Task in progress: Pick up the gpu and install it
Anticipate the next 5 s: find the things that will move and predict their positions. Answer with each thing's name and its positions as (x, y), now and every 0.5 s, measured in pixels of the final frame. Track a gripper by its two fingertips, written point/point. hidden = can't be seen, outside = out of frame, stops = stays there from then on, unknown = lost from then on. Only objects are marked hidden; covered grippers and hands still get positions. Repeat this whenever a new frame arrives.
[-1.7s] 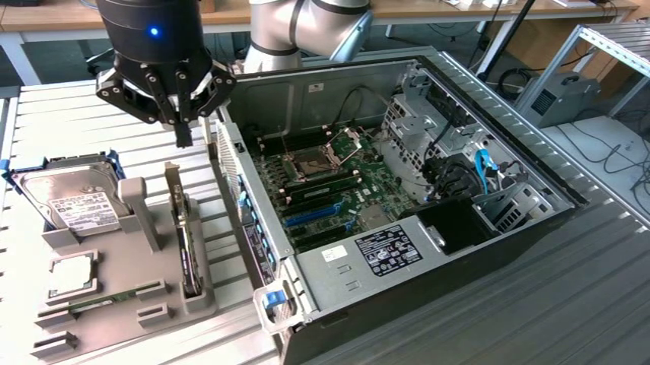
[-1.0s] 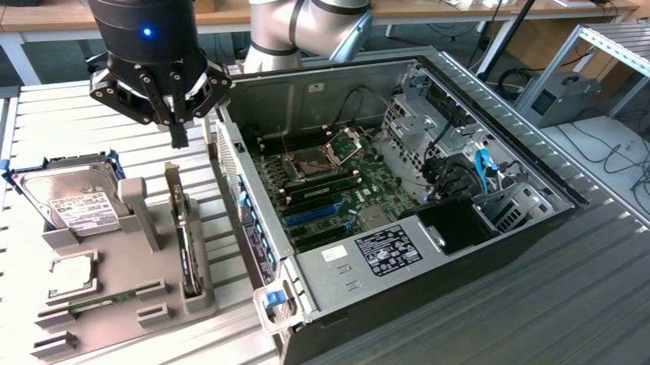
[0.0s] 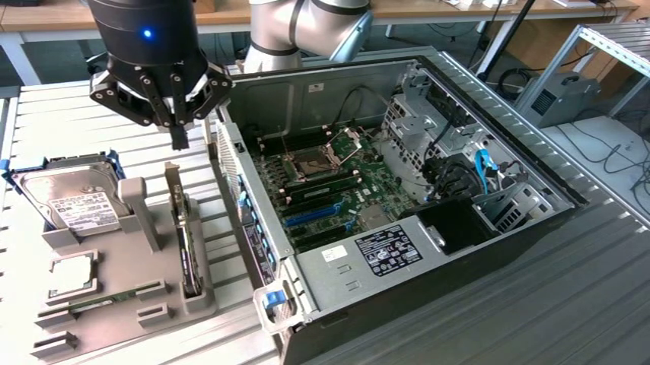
black two-finger gripper: (177, 148)/(185, 147) (177, 150)/(186, 149) (178, 152)/(186, 151) (178, 154)/(186, 153) (179, 156)/(187, 155) (179, 158)/(187, 157) (180, 160)/(188, 159) (181, 162)/(189, 161) (181, 164)/(189, 163) (181, 167)/(189, 166) (182, 170)/(190, 169)

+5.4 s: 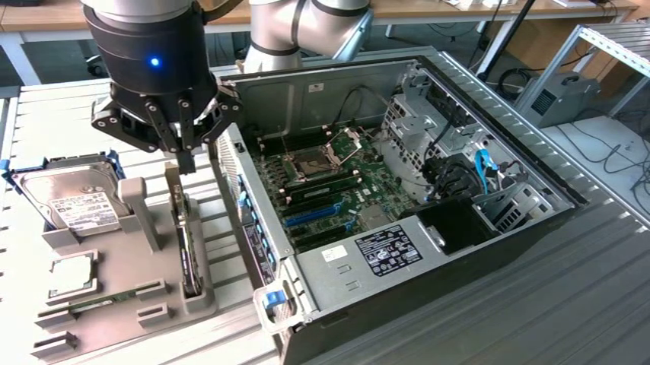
black two-finger gripper: (183, 172)/(191, 171) (183, 175)/(193, 174) (184, 177)/(193, 176) (185, 180)/(194, 179) (185, 182)/(194, 181) (186, 184)/(194, 182) (186, 185)/(195, 184) (187, 187)/(196, 186) (187, 189)/(196, 188) stops

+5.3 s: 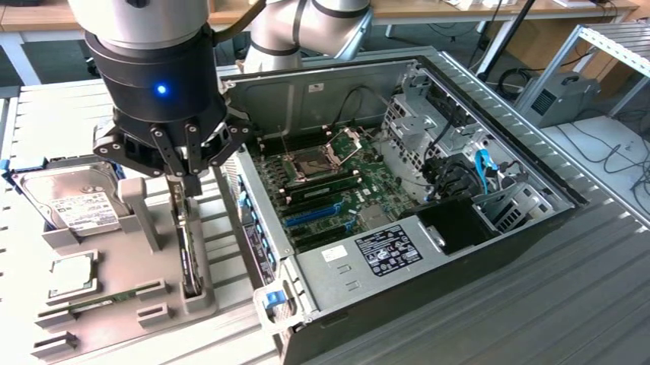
black two-finger gripper: (189, 195)/(198, 194) (189, 197)/(199, 196) (190, 198)/(199, 197) (191, 200)/(200, 199) (191, 202)/(200, 201) (192, 204)/(201, 203) (192, 205)/(201, 203) (191, 205)/(202, 203) (188, 206)/(205, 202) (184, 206)/(208, 202) (181, 207)/(211, 201)

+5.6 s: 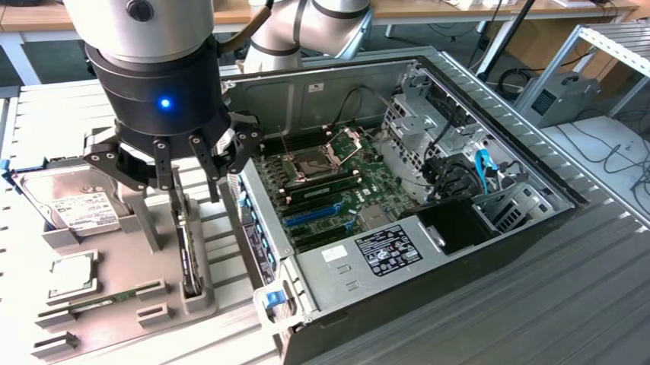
black two-finger gripper: (177, 208)/(215, 201) (177, 209)/(215, 202) (177, 211)/(216, 204) (178, 213)/(216, 206) (179, 216)/(216, 209) (179, 218)/(216, 211) (179, 219)/(216, 212) stops

